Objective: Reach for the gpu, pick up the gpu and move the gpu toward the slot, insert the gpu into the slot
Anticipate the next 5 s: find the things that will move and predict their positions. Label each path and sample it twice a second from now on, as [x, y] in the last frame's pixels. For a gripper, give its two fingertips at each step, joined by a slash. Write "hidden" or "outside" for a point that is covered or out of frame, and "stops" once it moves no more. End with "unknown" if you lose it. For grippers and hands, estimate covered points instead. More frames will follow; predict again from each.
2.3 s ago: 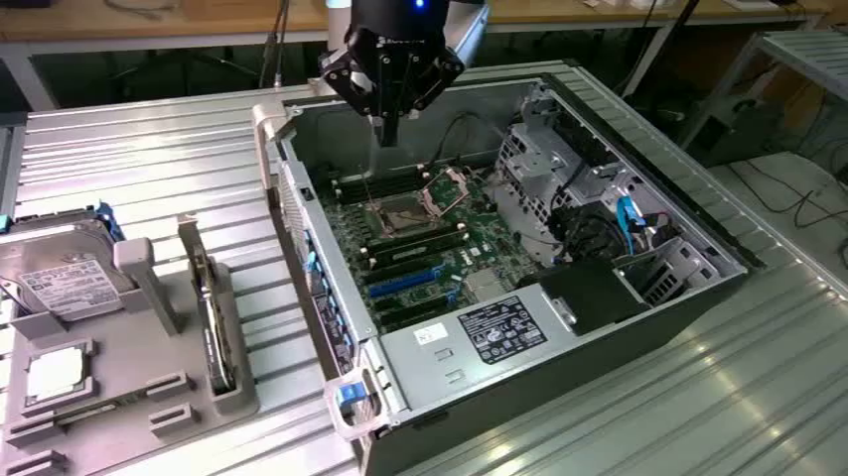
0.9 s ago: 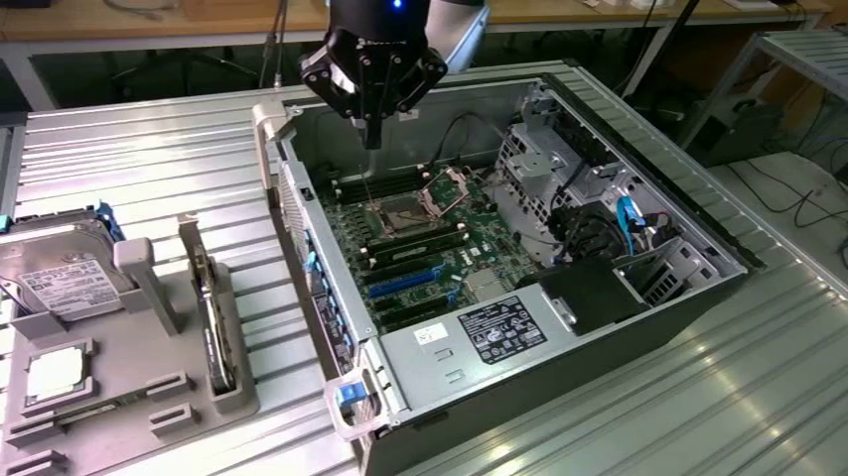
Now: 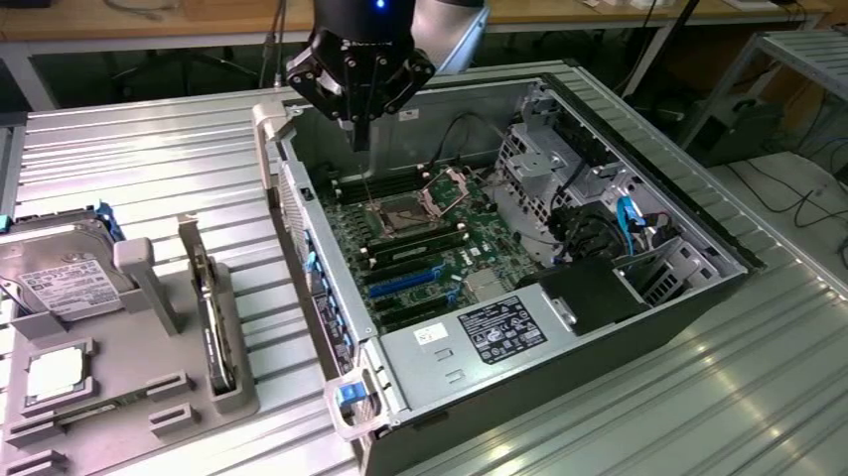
gripper: [359, 144]/[358, 144] [351, 145]/[351, 145] [344, 146]/[343, 147] [337, 148]/[336, 148] [331, 149]/[330, 149] [324, 150]/[324, 150] [318, 151]/[317, 151] [311, 152]/[310, 152] [304, 153]/[303, 153] [297, 154]/[296, 154] [289, 156]/[288, 156]

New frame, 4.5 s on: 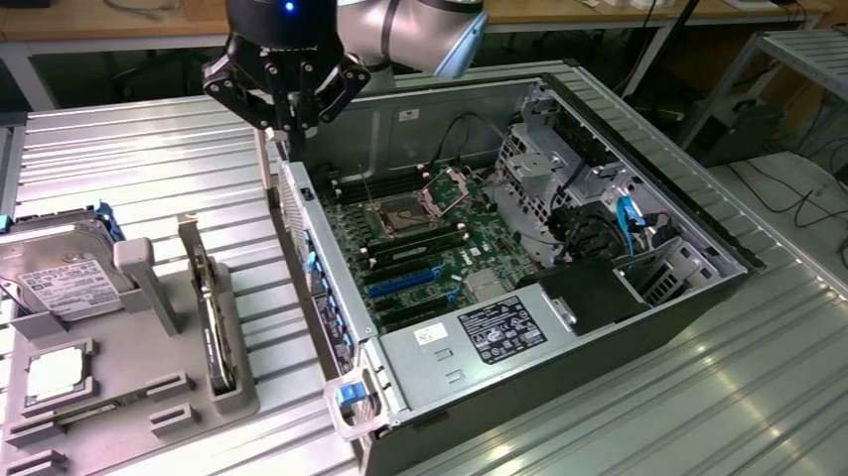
gripper: [297, 154]/[296, 154] [289, 156]/[288, 156] [281, 157]/[280, 157] [272, 158]/[271, 159] [263, 160]/[262, 160] [254, 161]/[253, 162] [245, 163]/[244, 163] [237, 164]/[236, 164] [226, 166]/[226, 166] [217, 168]/[216, 168] [207, 169]/[206, 170]

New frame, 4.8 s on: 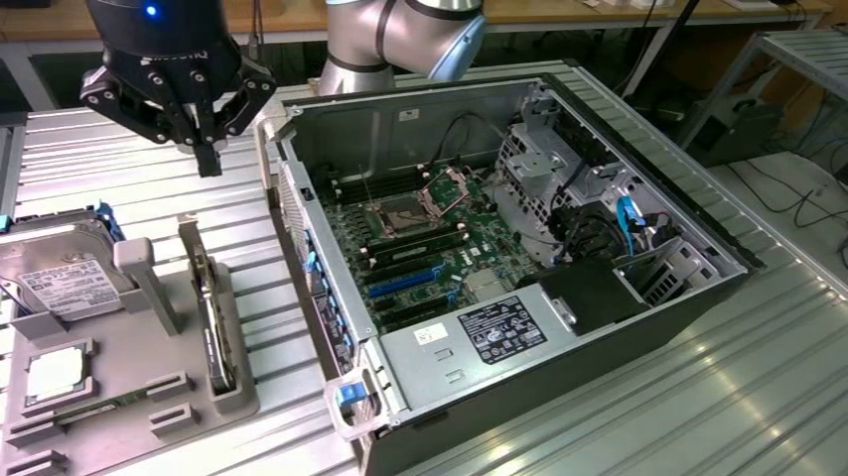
gripper: [210, 169]/[210, 169] [201, 170]/[201, 170] [193, 172]/[192, 172] [184, 173]/[183, 173] [174, 175]/[174, 175] [172, 175]/[172, 175] [172, 175]/[171, 175] [172, 175]/[171, 175] [180, 174]/[163, 177] [203, 169]/[137, 178] [203, 174]/[136, 186]

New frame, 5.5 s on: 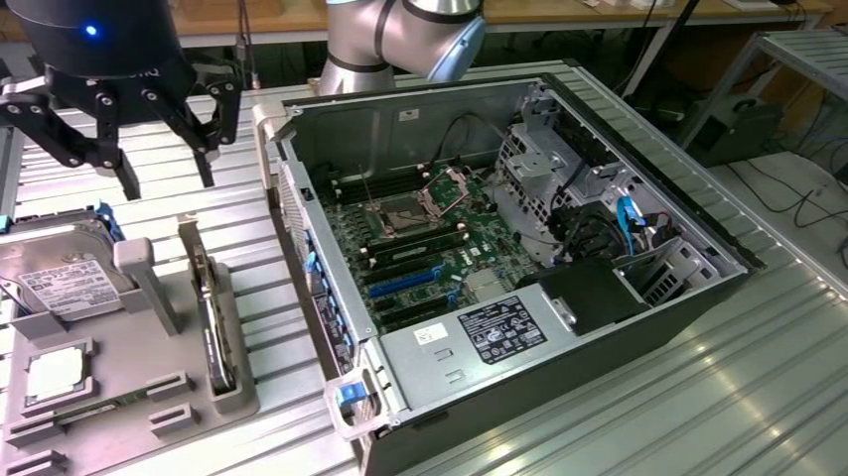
gripper: [204, 180]/[138, 192] [206, 187]/[140, 200] [208, 194]/[141, 207] [209, 200]/[144, 213] [211, 209]/[146, 223] [212, 216]/[148, 231] [214, 222]/[149, 237] [215, 225]/[151, 240] [216, 230]/[153, 246] [219, 239]/[156, 255] [220, 245]/[157, 260]

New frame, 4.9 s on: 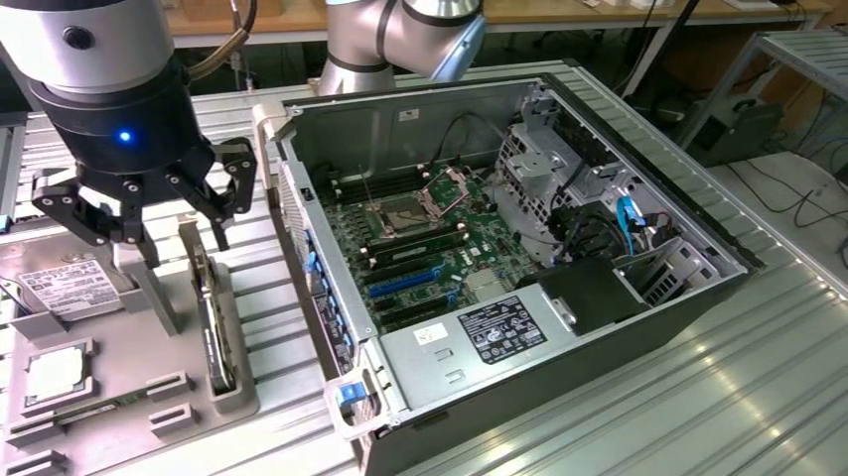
gripper: [220, 243]/[157, 259] [221, 249]/[159, 265] [223, 254]/[161, 270] [224, 257]/[163, 273] [225, 260]/[165, 276] [226, 264]/[166, 280] [227, 268]/[167, 285] [228, 271]/[169, 288] [229, 274]/[170, 290] stops

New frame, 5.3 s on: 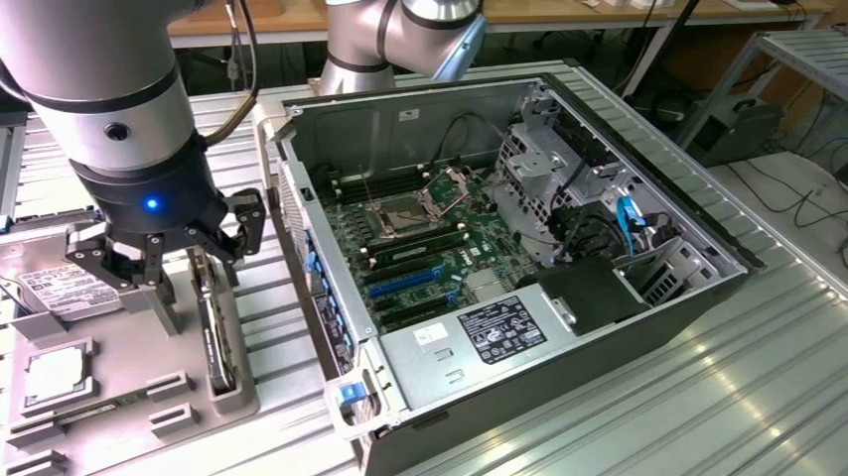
gripper: [231, 280]/[174, 297] [232, 283]/[175, 299] [232, 285]/[176, 302] [233, 288]/[177, 304] [234, 290]/[179, 307] [235, 293]/[180, 310] [236, 295]/[181, 311] [236, 297]/[182, 313] stops

